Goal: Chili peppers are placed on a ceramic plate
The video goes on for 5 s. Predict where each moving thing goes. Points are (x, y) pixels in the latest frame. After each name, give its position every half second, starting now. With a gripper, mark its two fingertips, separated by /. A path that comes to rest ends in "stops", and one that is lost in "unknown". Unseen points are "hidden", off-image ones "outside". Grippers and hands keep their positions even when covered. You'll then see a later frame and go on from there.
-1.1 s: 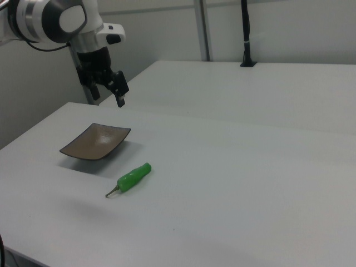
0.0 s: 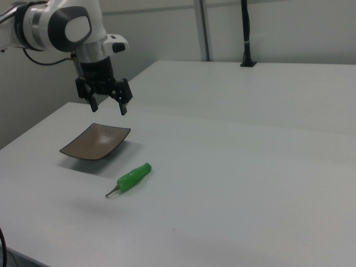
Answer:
green chili pepper: (132, 179) (132, 179) (132, 179) (132, 179) (132, 179) (131, 180) (130, 181) (124, 166) (118, 150) (111, 134) (107, 137)
gripper: (124, 114)/(97, 111) (118, 129)/(91, 127) (123, 148)/(97, 146) (131, 160)/(106, 158) (137, 171)/(114, 169) (141, 177)/(119, 176) (137, 180)/(126, 180) (136, 175)/(125, 175) (130, 148)/(118, 148) (118, 136)/(107, 133) (110, 136)/(100, 133)

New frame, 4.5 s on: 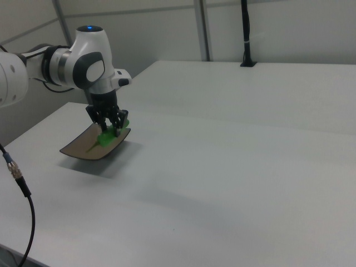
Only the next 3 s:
green chili pepper: (111, 134) (107, 137) (103, 139) (103, 140) stops
gripper: (118, 136)/(107, 133) (110, 136)/(100, 133) (107, 141)/(97, 138) (108, 140)/(93, 135) (108, 130)/(89, 122) (110, 116)/(89, 108) (110, 114)/(89, 106)

